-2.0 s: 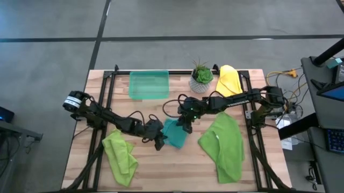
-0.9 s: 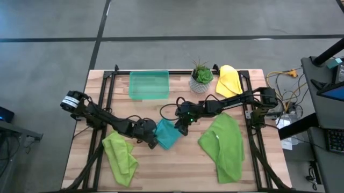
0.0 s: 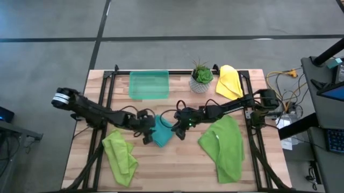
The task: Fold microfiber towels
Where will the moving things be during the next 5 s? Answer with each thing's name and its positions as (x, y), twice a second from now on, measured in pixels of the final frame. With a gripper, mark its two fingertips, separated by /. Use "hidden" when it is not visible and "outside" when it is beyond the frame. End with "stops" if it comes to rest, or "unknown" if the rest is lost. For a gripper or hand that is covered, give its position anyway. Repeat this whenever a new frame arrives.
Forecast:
teal microfiber towel: (161, 131) (164, 133) (168, 135) (171, 137) stops
robot's left gripper: (155, 127)/(156, 130) (156, 129)/(156, 129) (156, 128)/(156, 128) (162, 139)/(162, 139) (167, 134)/(167, 134) (166, 130)/(166, 130) (165, 134)/(165, 134) (166, 128)/(166, 128) (165, 125)/(165, 125) (160, 143)/(160, 143) (167, 143)/(165, 150)
robot's right gripper: (171, 130)/(172, 128) (174, 136)/(175, 134) (175, 140)/(176, 138) (177, 140)/(178, 138) (182, 137)/(183, 135) (182, 137)/(182, 136) (180, 139)/(181, 138) (180, 139)/(181, 138) (180, 139)/(181, 138) (183, 141)/(183, 140) (187, 142)/(187, 141)

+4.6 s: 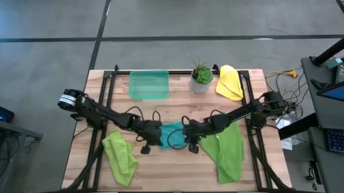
teal microfiber towel: (171, 135) (171, 135) (170, 135) (170, 136) (173, 130) (171, 120) (163, 96) (161, 86) (156, 81) (148, 85) (146, 88)
robot's left gripper: (163, 145)/(163, 145) (167, 143)/(164, 151) (160, 141)/(159, 148) (159, 145)/(159, 145) (167, 135)/(167, 135) (165, 118)/(165, 118) (158, 94)/(158, 94) (152, 80)/(152, 80) (156, 82)/(156, 82) (145, 88)/(145, 88) (139, 87)/(143, 88)
robot's right gripper: (184, 141)/(184, 140) (187, 142)/(187, 141) (189, 141)/(189, 140) (192, 132)/(192, 131) (194, 125)/(195, 124) (196, 125)/(196, 124) (203, 125)/(203, 123) (204, 119)/(205, 118) (205, 116)/(205, 114) stops

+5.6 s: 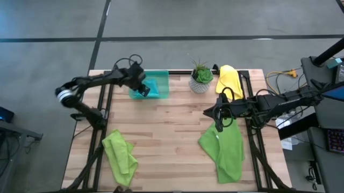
teal microfiber towel: (146, 88) (146, 88) (145, 88) (143, 88) (141, 87) stops
robot's left gripper: (144, 88)/(145, 89) (139, 84)/(140, 84) (146, 90)/(146, 90) (138, 87)/(138, 87) (139, 87)/(139, 87) (134, 87)/(134, 87) (132, 77)/(132, 77) (149, 88)/(149, 88) (159, 91)/(159, 91) stops
robot's right gripper: (203, 113)/(204, 112) (203, 111)/(204, 110) (203, 108)/(204, 107) (203, 107)/(204, 106) (203, 106)/(204, 105) (203, 106)/(204, 105) (203, 106)/(204, 104) (204, 105)/(204, 103) (204, 105)/(204, 104) (203, 107)/(204, 106) (210, 111)/(210, 110)

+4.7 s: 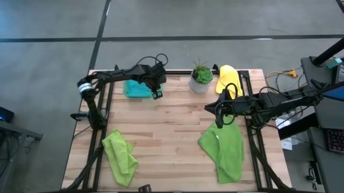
green microfiber towel: (224, 146) (224, 146) (224, 146) (223, 147) (221, 150) (209, 142) (196, 137) (190, 136) (185, 135) (183, 135) (180, 134)
robot's left gripper: (158, 87)/(158, 87) (162, 98)/(162, 98) (171, 122)/(171, 122) (171, 124)/(171, 124) (170, 125)/(170, 125) (171, 122)/(171, 122) (170, 124)/(170, 124) (166, 126)/(166, 126) (166, 122)/(165, 126) (168, 126)/(166, 131) (165, 128)/(165, 128)
robot's right gripper: (204, 108)/(205, 107) (214, 123)/(215, 121) (217, 134)/(220, 129) (212, 136)/(216, 132) (210, 136)/(210, 136) (201, 126)/(201, 126) (186, 126)/(186, 126) (178, 124)/(178, 124) (179, 126)/(179, 126) (179, 127)/(179, 127) (182, 124)/(182, 124)

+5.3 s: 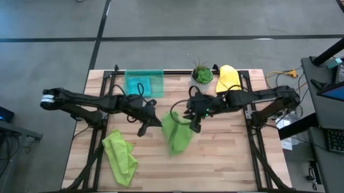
green microfiber towel: (177, 132) (173, 134) (175, 137) (175, 137) (175, 137) (177, 124) (182, 124) (184, 120) (184, 119) (185, 118) (187, 118)
robot's left gripper: (163, 125)/(163, 125) (166, 125)/(166, 125) (167, 127)/(167, 127) (166, 127)/(166, 127) (166, 125)/(166, 125) (177, 113)/(177, 116) (186, 116)/(186, 122) (182, 108)/(185, 113) (174, 105)/(179, 110) (172, 115)/(175, 119) (169, 122)/(169, 122)
robot's right gripper: (184, 116)/(184, 113) (175, 123)/(174, 116) (172, 120)/(170, 114) (171, 121)/(168, 115) (174, 119)/(174, 118) (182, 110)/(182, 110) (190, 110)/(190, 110) (192, 108)/(192, 107) (192, 107)/(192, 107) (195, 106)/(195, 106) (199, 106)/(199, 106)

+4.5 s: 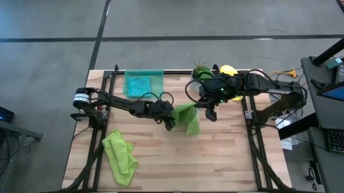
green microfiber towel: (185, 118) (187, 118) (181, 117) (178, 139) (176, 164) (177, 149) (178, 139) stops
robot's left gripper: (172, 115)/(175, 119) (169, 122)/(169, 122) (153, 110)/(153, 110) (144, 149)/(144, 149) (149, 136)/(149, 136) (154, 122)/(154, 122) (154, 115)/(154, 115) (150, 104)/(152, 110) (141, 140)/(140, 145) (147, 153)/(146, 159) (148, 154)/(148, 161)
robot's right gripper: (195, 106)/(195, 106) (199, 106)/(199, 106) (205, 107)/(205, 107) (214, 148)/(214, 148) (211, 145)/(211, 145) (207, 127)/(207, 127) (207, 118)/(207, 118) (206, 115)/(208, 111) (207, 142)/(208, 137) (210, 149)/(211, 145) (210, 150)/(210, 146)

